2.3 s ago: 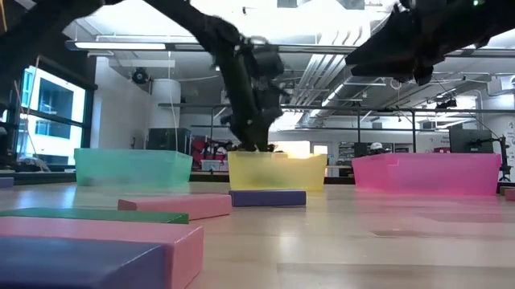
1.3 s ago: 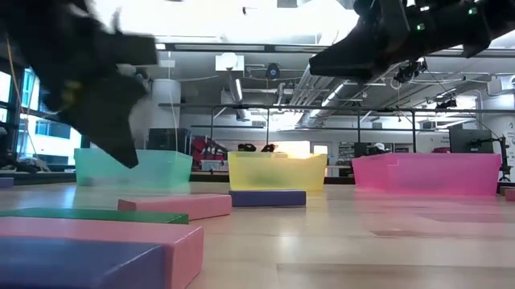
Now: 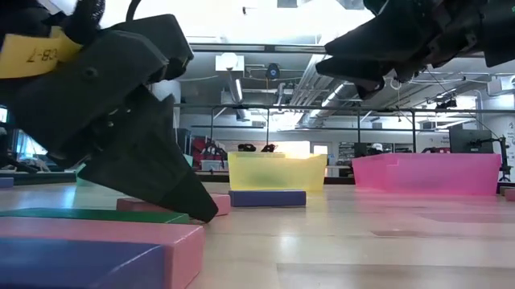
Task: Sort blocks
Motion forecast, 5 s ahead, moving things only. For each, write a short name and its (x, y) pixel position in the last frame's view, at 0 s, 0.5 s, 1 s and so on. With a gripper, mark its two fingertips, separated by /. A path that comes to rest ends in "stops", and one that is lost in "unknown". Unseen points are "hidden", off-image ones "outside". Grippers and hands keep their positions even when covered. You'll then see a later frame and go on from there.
pink block: (174, 207) (170, 179) (166, 150) (162, 136) (154, 172) (153, 181) stops
dark blue block: (267, 198) (267, 198) (267, 198) (267, 198) (267, 198) (267, 198) (267, 198) (267, 198) (267, 198) (323, 174) (387, 138)
robot's left gripper: (192, 214)/(210, 223) (216, 180)/(221, 181) (213, 118)/(217, 118) (168, 135)/(172, 136) (159, 169)/(163, 170) (163, 162)/(174, 162) (190, 101)/(199, 97) (197, 64)/(207, 52) (188, 109)/(201, 100) (209, 168)/(226, 165) (234, 166)/(252, 163)
robot's right gripper: (325, 55)/(317, 70) (347, 68)/(338, 81) (376, 62)/(368, 77) (401, 53)/(396, 70) (401, 52)/(396, 70) (398, 59)/(393, 75) (401, 104)/(390, 114) (317, 154)/(309, 156) (265, 213)/(261, 206) (315, 200)/(314, 199) (391, 115)/(394, 117)

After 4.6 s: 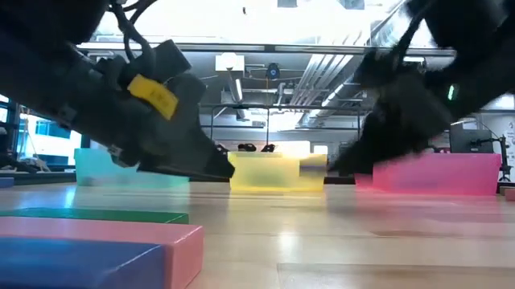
dark blue block: (335, 169) (400, 130) (415, 144) (418, 172) (418, 185) stops
robot's left gripper: (214, 173)/(231, 172) (239, 161)/(257, 158) (260, 151)/(278, 145) (262, 150)/(280, 144) (264, 147)/(282, 140) (273, 119)/(290, 97) (256, 84)/(272, 49) (257, 84)/(273, 49) (256, 84)/(272, 49) (252, 81)/(267, 43) (247, 57)/(259, 13)
robot's right gripper: (328, 170)/(329, 171) (401, 118)/(406, 119) (411, 150)/(416, 150) (406, 178)/(413, 177) (398, 146)/(412, 146) (443, 80)/(433, 104) outside outside outside outside outside

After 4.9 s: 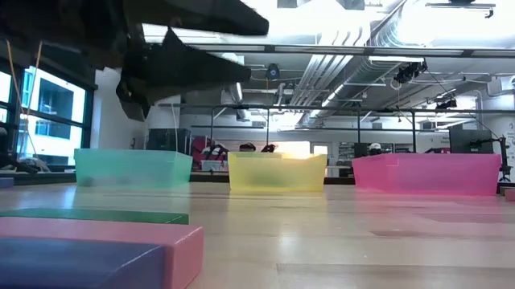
green block: hidden (439, 56) hidden hidden hidden (266, 87) (263, 117) (260, 159) (258, 184) stops
robot's left gripper: (248, 70)/(262, 29) (224, 24)/outside outside outside outside (269, 67)/(274, 62) (252, 141)/(256, 140) (249, 170)/(257, 170) (238, 129)/(249, 133) (52, 52)/(27, 36) outside
robot's right gripper: outside (466, 95)/(458, 107) outside outside outside outside outside outside outside (409, 7)/(399, 32) (342, 3)/(344, 24)

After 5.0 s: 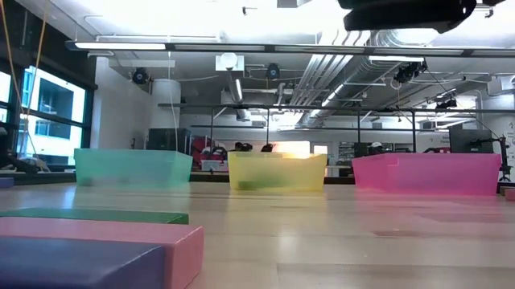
green block: hidden hidden (14, 153) hidden hidden hidden (273, 97) (282, 139) (291, 176) (291, 181) (291, 181)
robot's left gripper: outside outside outside outside outside outside (205, 14)/outside outside outside outside outside
robot's right gripper: (342, 3)/(344, 24) outside/(347, 16) outside/(485, 49) outside/(453, 28) outside outside (283, 92)/(286, 97) (282, 146)/(286, 148) (289, 178)/(295, 179) (277, 125)/(285, 127) (324, 41)/(321, 58)

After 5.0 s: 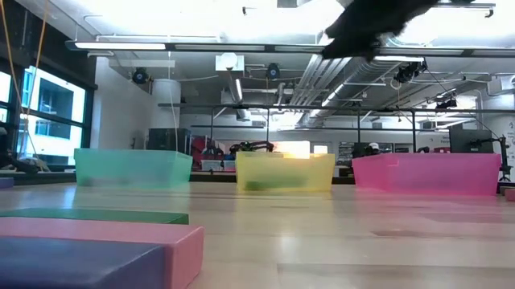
dark blue block: hidden hidden hidden hidden hidden (95, 95) hidden hidden hidden hidden (338, 12)
robot's left gripper: outside outside outside outside outside (154, 50)/(157, 36) outside outside outside outside outside
robot's right gripper: (324, 41)/(321, 58) outside/(413, 30) outside/(450, 7) outside outside/(489, 11) (513, 26)/(441, 93) outside outside outside outside (368, 27)/(366, 37)

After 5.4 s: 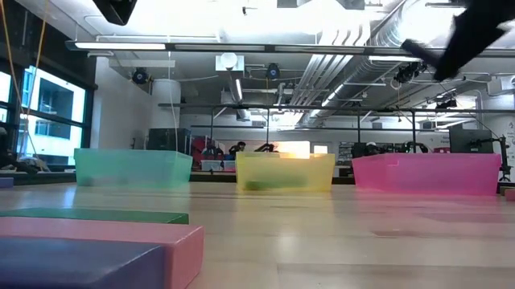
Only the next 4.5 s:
dark blue block: (429, 57) (406, 144) (412, 164) (417, 179) stops
pink block: (95, 249) (95, 249) (95, 249) (95, 249) (95, 249) (95, 249) (108, 249) (186, 223) (232, 205) (225, 203)
green block: (93, 220) (93, 220) (93, 220) (93, 220) (93, 220) (93, 220) (97, 219) (164, 208) (210, 200) (213, 199)
robot's left gripper: outside outside outside outside outside outside (98, 174)/(71, 161) (179, 198)/(182, 204) (199, 84)/(206, 75) (63, 39)/(47, 13)
robot's right gripper: (438, 78)/(440, 77) (416, 152)/(420, 153) (423, 183)/(430, 184) (405, 149)/(414, 149) (391, 61)/(390, 75) (397, 44)/(385, 68) (354, 35)/(335, 68) (351, 54)/(333, 83) (283, 150)/(282, 155) (252, 205)/(257, 199)

